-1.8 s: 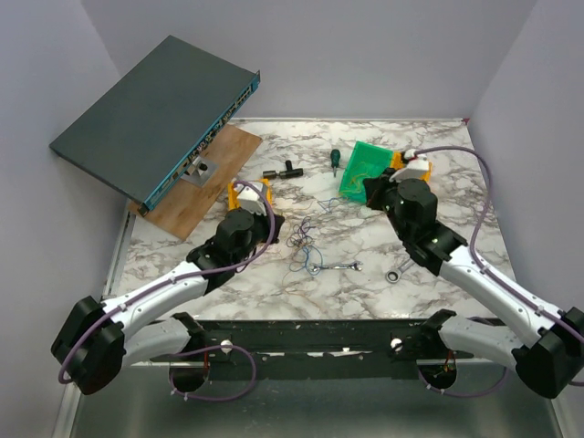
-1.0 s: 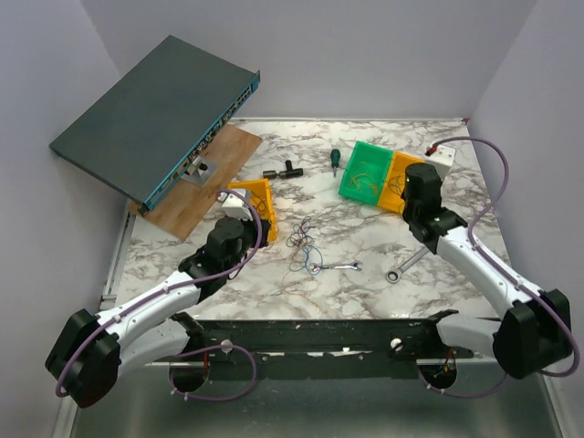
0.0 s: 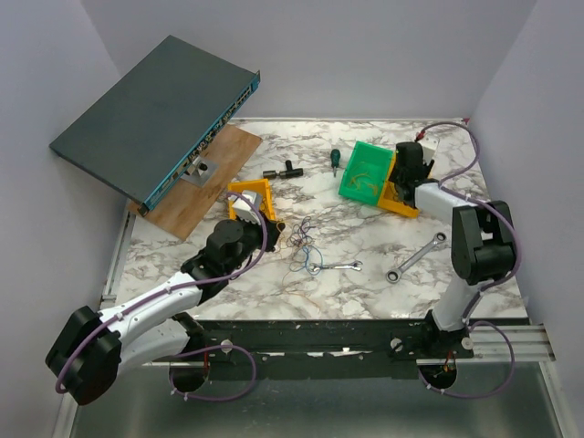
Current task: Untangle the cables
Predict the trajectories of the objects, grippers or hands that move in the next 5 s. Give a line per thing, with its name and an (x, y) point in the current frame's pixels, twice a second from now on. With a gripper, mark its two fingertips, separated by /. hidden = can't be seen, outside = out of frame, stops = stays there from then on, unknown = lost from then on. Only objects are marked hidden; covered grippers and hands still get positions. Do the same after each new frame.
thin yellow cable: (279, 227) (290, 233) (299, 230) (304, 222) (309, 216) (310, 217) (312, 220) (316, 222) (319, 224) (321, 218) (326, 199)
robot's left gripper: (283, 223)/(284, 223) (294, 229)/(294, 229) (304, 219)/(304, 219) (304, 219)/(304, 219) (303, 220)/(303, 220) (305, 225)/(305, 225) (310, 226)/(310, 226) (314, 225)/(314, 225) (313, 226)/(313, 226) (318, 224)/(318, 224) (294, 218)/(313, 228)
robot's right gripper: (401, 174)/(415, 179) (370, 184)/(392, 185) (330, 222)/(339, 198) (300, 235)/(306, 209) (297, 230)/(302, 217) (299, 231)/(300, 224) (300, 240)/(303, 223) (301, 245)/(301, 234) (307, 252)/(308, 230) (301, 246)/(301, 236) (312, 219)/(312, 219)

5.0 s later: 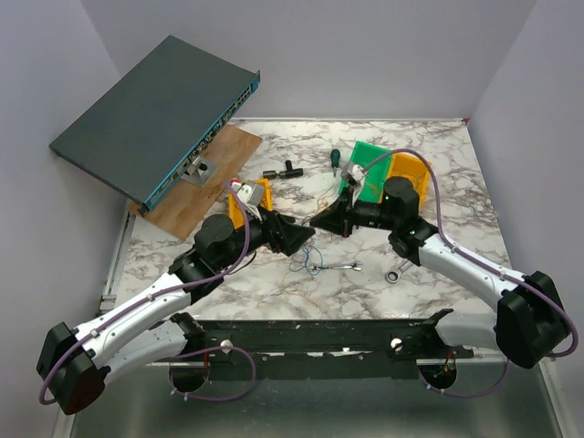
thin yellow cable: (326, 199) hidden (363, 184) (368, 184) hidden hidden (369, 177) hidden (368, 178) stops
thin dark purple cable: (302, 239) (302, 239) (302, 239) (302, 239) (302, 239) (302, 239) (302, 234) (302, 210) (302, 211) (324, 199) (410, 187)
thin yellow cable: (297, 276) (297, 276) (297, 276) (297, 276) (297, 276) (297, 276) (298, 273) (301, 254) (306, 243) (305, 238) (299, 236)
robot's left gripper: (295, 218)/(313, 228) (275, 224)/(299, 231) (272, 231)/(297, 238) (273, 233)/(298, 240) (279, 236)/(301, 241) (276, 242)/(295, 246) (272, 238)/(292, 242) (266, 232)/(286, 237) (284, 229)/(306, 241) (305, 237)/(305, 237) (290, 234)/(290, 234)
robot's right gripper: (312, 220)/(312, 220) (346, 170)/(346, 170) (366, 168)/(366, 168) (365, 163)/(380, 167) (336, 192)/(353, 191) (303, 223)/(321, 219) (302, 225)/(303, 225) (304, 202)/(304, 201) (305, 207)/(305, 207) (328, 191)/(328, 190) (426, 180)/(427, 180)

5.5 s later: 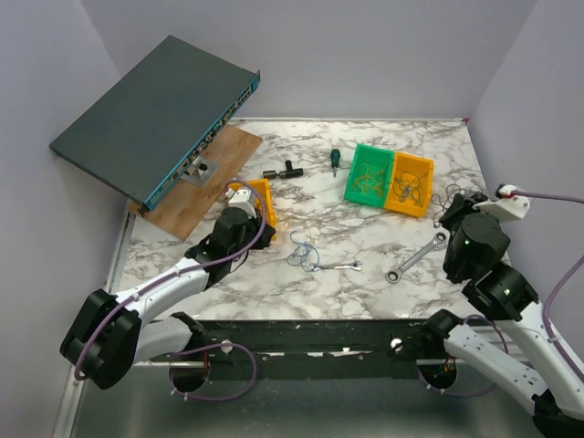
thin dark purple cable: (447, 203) hidden (289, 191) (253, 209) stops
thin blue cable: (302, 252) (301, 252) (301, 252) (300, 251) (294, 249) (290, 242) (293, 237) (297, 232) (266, 222) (316, 239) (329, 243)
thin yellow cable: (294, 235) (293, 234) (290, 241) (285, 247) (282, 241) (283, 226) (290, 211) (287, 196) (282, 186) (266, 178) (245, 169)
robot's left gripper: (274, 229)/(274, 229) (277, 231)/(277, 231) (265, 242)/(266, 242) (251, 254)/(251, 254) (252, 235)/(252, 235) (265, 216)/(265, 216) (275, 207)/(275, 207) (255, 180)/(255, 180) (269, 185)/(269, 185) (276, 189)/(276, 189) (216, 182)/(216, 182)
robot's right gripper: (463, 194)/(463, 195) (411, 185)/(412, 185) (281, 166)/(281, 166) (241, 190)/(256, 183) (278, 201)/(300, 189) (302, 257)/(321, 242) (292, 250)/(294, 248) (321, 244)/(321, 244) (304, 253)/(323, 240) (293, 235)/(293, 234) (350, 235)/(350, 235)

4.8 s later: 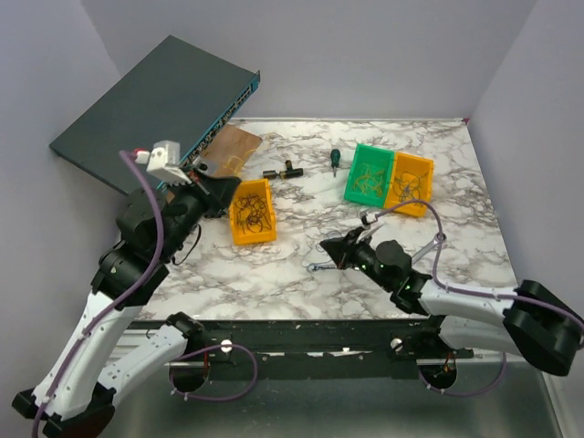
thin blue cable: (329, 243) hidden (403, 189) (406, 189) (408, 188) (408, 188) (408, 188) (408, 188) (408, 188) (408, 188) hidden
thin yellow cable: (242, 164) (250, 175) (305, 184) (328, 179) (368, 170) (382, 153) (375, 161) (375, 171) (372, 179) (374, 173) (374, 173)
robot's left gripper: (237, 177)/(237, 177) (242, 184)/(242, 184) (285, 184)/(285, 184) (319, 167)/(319, 167) (365, 149)/(366, 149) (377, 137)/(377, 137) (357, 159)/(357, 159) (368, 158)/(368, 158) (357, 174)/(362, 173) (348, 160)/(365, 161) (315, 192)/(334, 193)
robot's right gripper: (323, 240)/(323, 240) (390, 195)/(390, 195) (422, 161)/(422, 161) (402, 166)/(426, 173) (421, 142)/(449, 154) (412, 151)/(438, 161) (401, 151)/(423, 158) (394, 152)/(414, 158) (392, 157)/(411, 164) (383, 172)/(397, 177) (382, 199)/(392, 202)

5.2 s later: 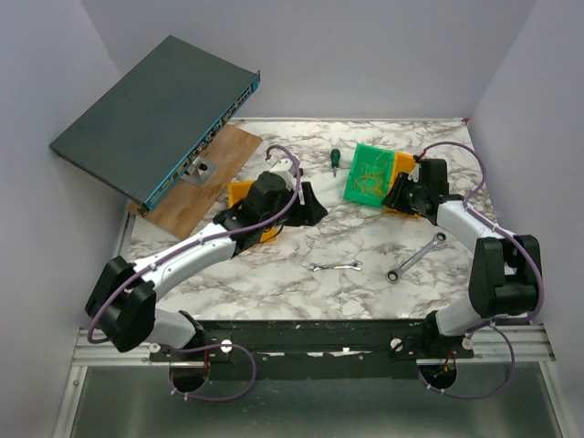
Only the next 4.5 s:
robot's left gripper: (307, 208)/(325, 209) (290, 213)/(309, 214) (289, 214)/(307, 215) (289, 214)/(307, 215) (289, 214)/(307, 215) (284, 217)/(303, 219) (268, 220)/(296, 225) (235, 225)/(266, 230) (205, 220)/(239, 219) (179, 209)/(212, 208)
robot's right gripper: (383, 203)/(391, 205) (380, 203)/(380, 203) (389, 170)/(390, 170) (383, 164)/(383, 164) (372, 187)/(372, 187) (361, 191)/(374, 191) (370, 173)/(396, 175) (367, 211)/(390, 207) (387, 213)/(414, 213) (395, 205)/(421, 208)

